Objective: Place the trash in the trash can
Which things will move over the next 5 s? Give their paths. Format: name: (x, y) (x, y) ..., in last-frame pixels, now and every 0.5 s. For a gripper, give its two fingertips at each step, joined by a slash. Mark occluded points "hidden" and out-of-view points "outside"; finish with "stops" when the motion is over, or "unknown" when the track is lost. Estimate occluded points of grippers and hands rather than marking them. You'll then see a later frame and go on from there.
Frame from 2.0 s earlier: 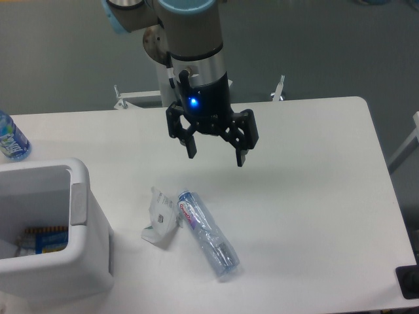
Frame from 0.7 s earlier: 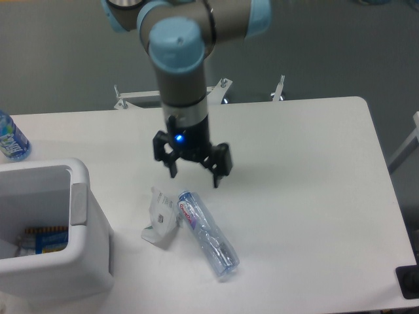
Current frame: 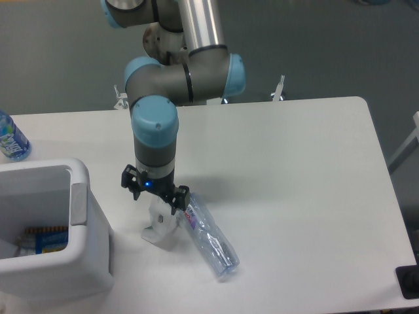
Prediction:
crumpled white wrapper: (161, 218) (161, 218) (161, 219) (161, 221) (161, 222) (159, 224) (166, 213) (129, 197) (57, 195) (28, 215) (50, 233)
gripper: (172, 210)/(138, 196) (173, 219)/(139, 207) (177, 222)/(144, 211) (166, 221)/(158, 219) (162, 224)/(161, 224) (161, 224)/(160, 223) (198, 201)/(195, 201) (147, 185)/(144, 184) (62, 178)/(60, 177) (30, 201)/outside (48, 205)/outside

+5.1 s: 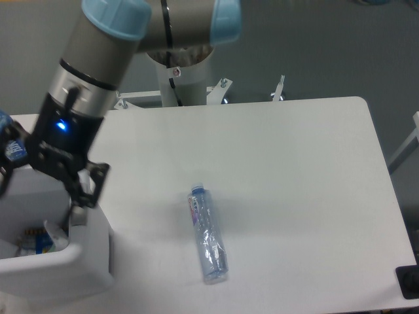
gripper: (60, 218)/outside (178, 243)/(120, 241) (214, 264)/(165, 264) (235, 269)/(194, 272) (236, 260)/(198, 264) (235, 257)/(198, 261) (237, 261)/(201, 266) (234, 264)/(199, 268) (230, 264)/(203, 267) (228, 263)/(204, 266) (231, 267)/(207, 270)

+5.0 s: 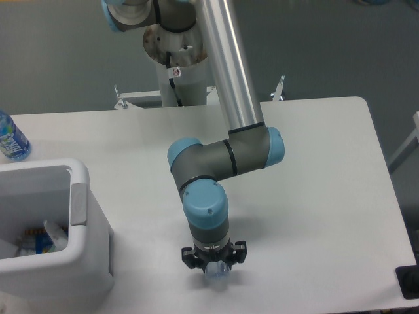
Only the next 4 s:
clear empty plastic bottle: (209, 233) (212, 233) (212, 235) (158, 213) (69, 204) (27, 217) (35, 218) (42, 219) (47, 215)
gripper: (231, 267)/(207, 270) (237, 264)/(213, 268) (242, 268)/(209, 272) (185, 244)/(144, 242) (90, 239)/(45, 233) (22, 254)/outside (25, 262)/outside (62, 262)/outside (196, 213)/(137, 218)

